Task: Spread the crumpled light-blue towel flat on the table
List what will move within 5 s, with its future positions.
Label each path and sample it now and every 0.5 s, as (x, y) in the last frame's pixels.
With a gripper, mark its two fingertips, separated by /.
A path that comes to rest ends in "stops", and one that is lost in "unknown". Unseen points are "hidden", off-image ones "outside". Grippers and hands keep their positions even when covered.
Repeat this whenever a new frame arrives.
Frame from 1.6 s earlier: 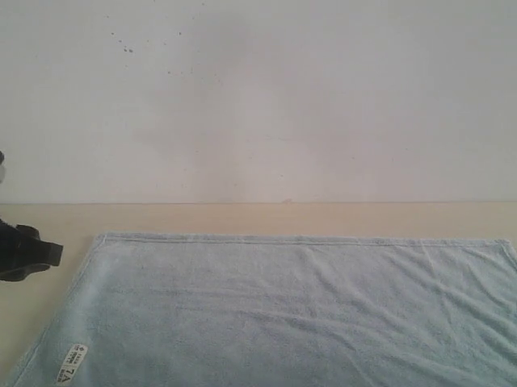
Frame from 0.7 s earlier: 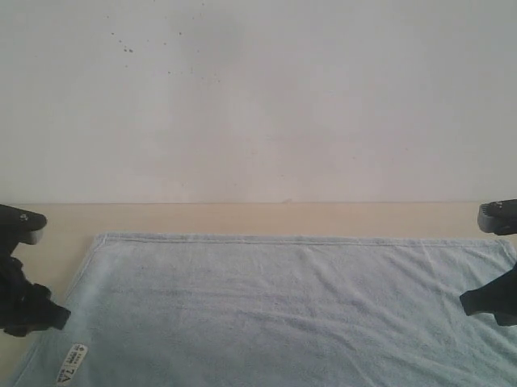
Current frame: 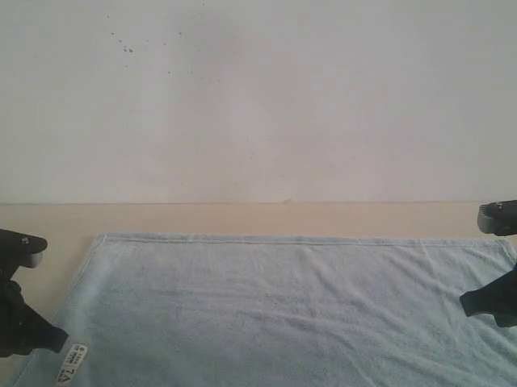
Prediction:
light-blue towel: (288, 316) (283, 317) (279, 318) (278, 318) (278, 318) (278, 318) (278, 318) (279, 317) (264, 316) (255, 315) (255, 315)
left gripper: (61, 345)/(65, 338) (52, 357)/(56, 349) (47, 352)/(52, 344) (68, 285)/(72, 278) (110, 227)/(113, 222) (107, 245)/(111, 240) (114, 242)/(116, 237) (121, 242)/(123, 236) (95, 240)/(97, 235) (74, 220)/(76, 214) (64, 170)/(66, 164)
right gripper: (465, 310)/(462, 302) (465, 310)/(462, 302) (465, 309)/(462, 301) (464, 304)/(461, 296) (463, 299)/(460, 291) (460, 289)/(457, 281) (460, 286)/(457, 278) (460, 285)/(457, 277) (460, 286)/(457, 278) (461, 290)/(458, 283) (463, 299)/(461, 292)

